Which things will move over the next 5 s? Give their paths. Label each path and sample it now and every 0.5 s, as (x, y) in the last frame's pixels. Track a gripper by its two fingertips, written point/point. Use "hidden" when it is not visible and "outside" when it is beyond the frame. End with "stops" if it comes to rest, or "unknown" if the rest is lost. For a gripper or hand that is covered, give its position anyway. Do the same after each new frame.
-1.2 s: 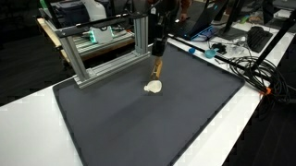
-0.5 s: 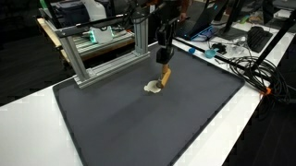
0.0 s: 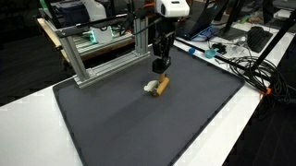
wooden dough roller: (161, 85) (160, 85) (156, 84) (151, 82) (148, 80) (131, 75) (147, 72) (142, 63) (134, 53) (130, 47) (131, 42)
gripper: (160, 63)/(165, 59) (157, 63)/(163, 59) (153, 62)/(159, 58) (149, 61)/(155, 57) (146, 60)/(152, 57) (137, 63)/(143, 59) (147, 53)/(154, 49) (143, 22)/(151, 19) (116, 17)/(125, 15) (116, 19)/(125, 16) (126, 7)/(135, 6)

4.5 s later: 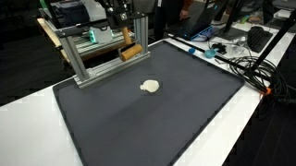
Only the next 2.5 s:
wooden dough roller: (130, 47) (131, 42) (133, 38) (131, 37) (129, 36) (128, 35)
gripper: (116, 19)/(124, 16) (126, 7)/(135, 6) (124, 7)/(133, 6) (123, 10)/(131, 9) (122, 10)/(129, 9) (120, 10)/(129, 8)

